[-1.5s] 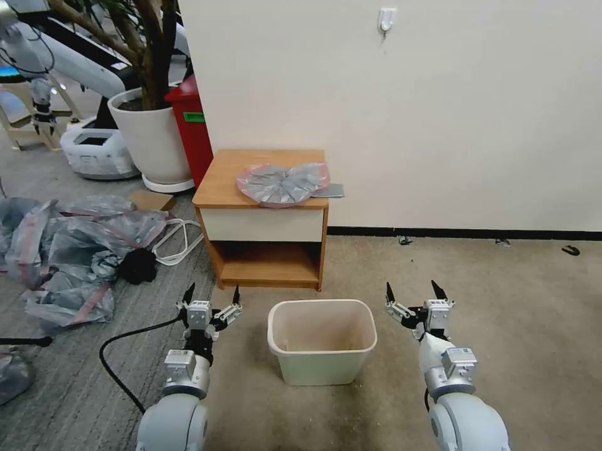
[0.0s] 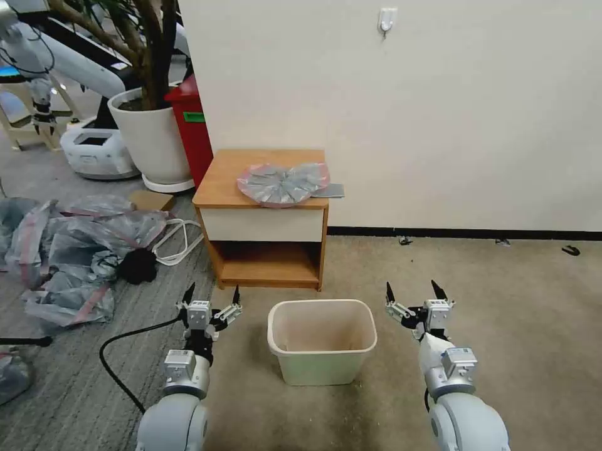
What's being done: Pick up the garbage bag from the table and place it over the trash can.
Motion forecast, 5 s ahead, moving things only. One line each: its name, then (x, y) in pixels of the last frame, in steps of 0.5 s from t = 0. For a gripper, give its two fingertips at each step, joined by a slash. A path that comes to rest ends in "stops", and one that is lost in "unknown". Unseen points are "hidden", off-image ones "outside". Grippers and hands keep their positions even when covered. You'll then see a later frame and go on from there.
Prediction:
robot's left gripper: (195, 285)/(238, 287) (195, 285)/(238, 287) (155, 286)/(206, 284) (153, 288)/(204, 288) (148, 297)/(197, 296) (138, 310)/(188, 307) (124, 319)/(175, 314) (121, 322)/(172, 316) stops
robot's right gripper: (432, 283)/(389, 284) (432, 283)/(389, 284) (456, 279)/(407, 277) (466, 269)/(417, 262) (418, 253)/(385, 238) (365, 233)/(353, 205) (344, 214)/(336, 184) (344, 211)/(338, 182) (339, 208)/(334, 184) (339, 198)/(337, 189) (343, 192)/(343, 192)

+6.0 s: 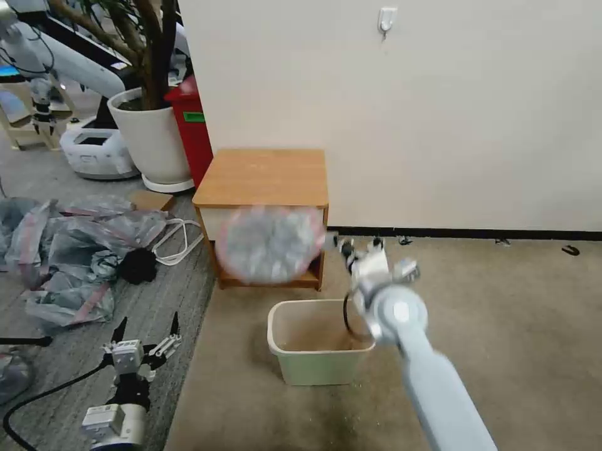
gray garbage bag with pink rim: (273, 244) (265, 315) (268, 324) (276, 325) (282, 326) (285, 327) (285, 327) (288, 327) (293, 326) stops
robot's left gripper: (127, 320)/(176, 315) (131, 318)/(180, 312) (135, 315)/(183, 310) (137, 315)/(185, 310) (138, 312)/(187, 309) (205, 285)/(248, 287) (238, 303)/(275, 303) (241, 313)/(275, 312) (248, 319)/(277, 319) (249, 325)/(278, 327) (255, 328)/(281, 332)
robot's right gripper: (335, 237)/(335, 237) (327, 304)/(327, 304) (337, 314)/(334, 312) (349, 316)/(330, 306) (369, 307)/(338, 291) (373, 303)/(342, 285) (376, 307)/(345, 289) (377, 312)/(346, 293) (384, 313)/(354, 294) stops

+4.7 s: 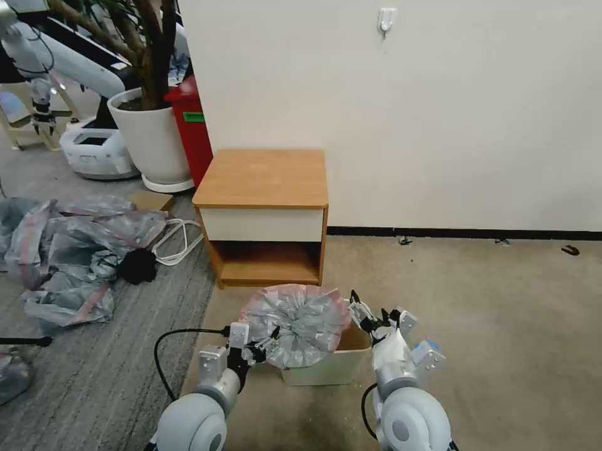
gray garbage bag with pink rim: (295, 325) (297, 327) (297, 329) (295, 344) (294, 342) (285, 331) (275, 319) (275, 316) (277, 317) stops
pale green trash can: (322, 341) (319, 343) (318, 343) (313, 349) (313, 350) (305, 340) (297, 329) (297, 327) (300, 331) stops
robot's left gripper: (250, 326)/(280, 329) (261, 330)/(281, 333) (266, 341)/(278, 343) (261, 356)/(273, 357) (267, 355)/(269, 355) (251, 320)/(252, 320) (247, 312)/(248, 312) (252, 314)/(253, 314) (254, 316)/(255, 316) stops
robot's right gripper: (382, 311)/(353, 292) (384, 311)/(356, 292) (387, 309)/(360, 291) (389, 308)/(363, 290) (390, 304)/(364, 287) (390, 282)/(355, 269) (319, 312)/(282, 330) (322, 309)/(286, 325) (321, 313)/(288, 327) (309, 314)/(288, 323) (297, 317)/(291, 320)

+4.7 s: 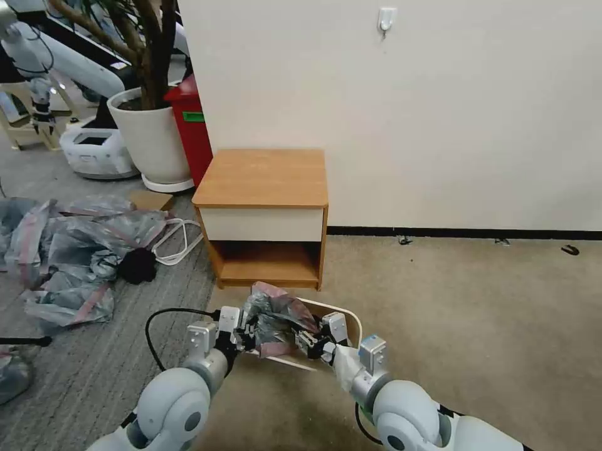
gray garbage bag with pink rim: (278, 319) (277, 321) (278, 328) (287, 321) (294, 318) (292, 313) (287, 304) (284, 301) (284, 294) stops
pale green trash can: (302, 334) (303, 335) (301, 337) (305, 347) (303, 338) (292, 322) (284, 310) (281, 305) (277, 301) stops
robot's left gripper: (255, 318)/(256, 318) (257, 320)/(258, 320) (256, 323)/(257, 323) (260, 326)/(261, 326) (260, 317)/(261, 317) (249, 304)/(250, 304) (241, 293)/(241, 294) (237, 292)/(238, 292) stops
robot's right gripper: (305, 315)/(289, 321) (295, 317)/(295, 317) (299, 308)/(299, 308) (312, 281)/(312, 281) (331, 286)/(331, 286) (340, 287)/(340, 287) (349, 291)/(343, 293) (376, 286)/(350, 292) (394, 269)/(356, 276) (364, 291)/(326, 287) (316, 315)/(284, 307)

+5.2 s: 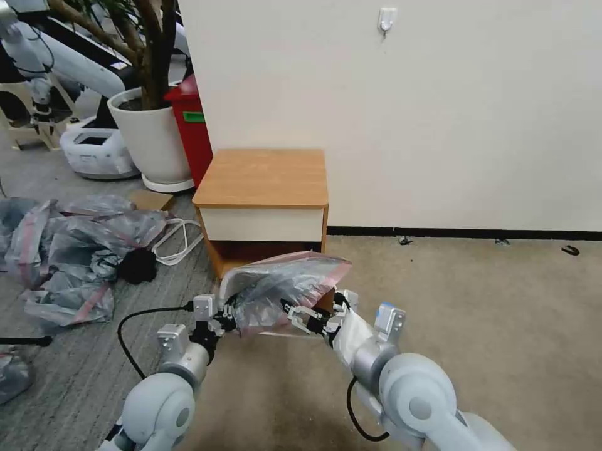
gray garbage bag with pink rim: (286, 292) (287, 292) (285, 290) (284, 288) (276, 273) (270, 268) (274, 274) (277, 279) (280, 284) (281, 287) (284, 293)
pale green trash can: (277, 301) (278, 301) (278, 299) (278, 298) (266, 277) (260, 270) (266, 275) (272, 280) (277, 284) (277, 287) (281, 293)
robot's left gripper: (235, 294)/(236, 294) (237, 293)/(237, 293) (236, 293)/(237, 293) (235, 292)/(236, 292) (223, 277)/(224, 277) (216, 272)/(217, 272) (220, 275)/(221, 274) (230, 290)/(230, 289) (237, 296)/(237, 296) (237, 301)/(238, 300) (240, 304)/(240, 304)
robot's right gripper: (313, 309)/(283, 302) (310, 300)/(287, 294) (301, 290)/(296, 289) (302, 284)/(302, 284) (314, 281)/(314, 281) (319, 285)/(319, 285) (323, 288)/(323, 288) (331, 291)/(331, 291) (335, 295)/(334, 295) stops

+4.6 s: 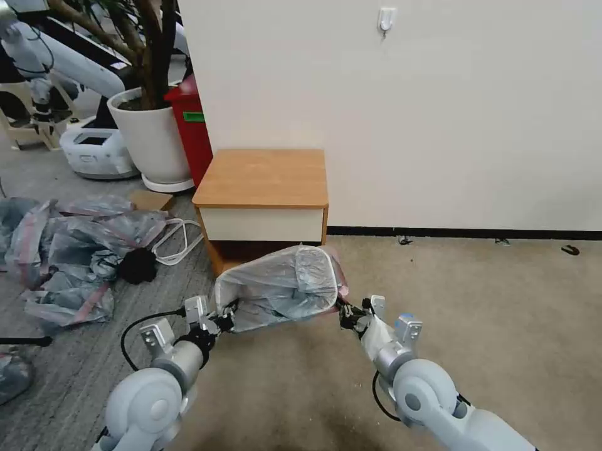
gray garbage bag with pink rim: (281, 288) (285, 294) (288, 301) (281, 297) (274, 291) (271, 291) (269, 291) (277, 301) (293, 319) (309, 326) (314, 331)
pale green trash can: (277, 288) (282, 294) (287, 301) (279, 297) (271, 290) (267, 288) (264, 288) (274, 299) (293, 319) (309, 327) (314, 332)
robot's left gripper: (237, 302)/(238, 302) (240, 306)/(241, 306) (244, 311)/(245, 311) (240, 308)/(241, 308) (229, 299)/(230, 299) (227, 299)/(228, 299) (224, 300)/(225, 300) (232, 306)/(233, 305) (249, 313)/(250, 313) (266, 315)/(266, 315) (273, 319)/(274, 319)
robot's right gripper: (336, 296)/(336, 296) (338, 298)/(338, 298) (341, 303)/(341, 303) (346, 305)/(344, 305) (361, 309)/(340, 311) (377, 311)/(342, 318) (398, 297)/(358, 307) (363, 290)/(333, 306) (323, 303)/(318, 309) (319, 336)/(318, 336) (323, 336)/(323, 336)

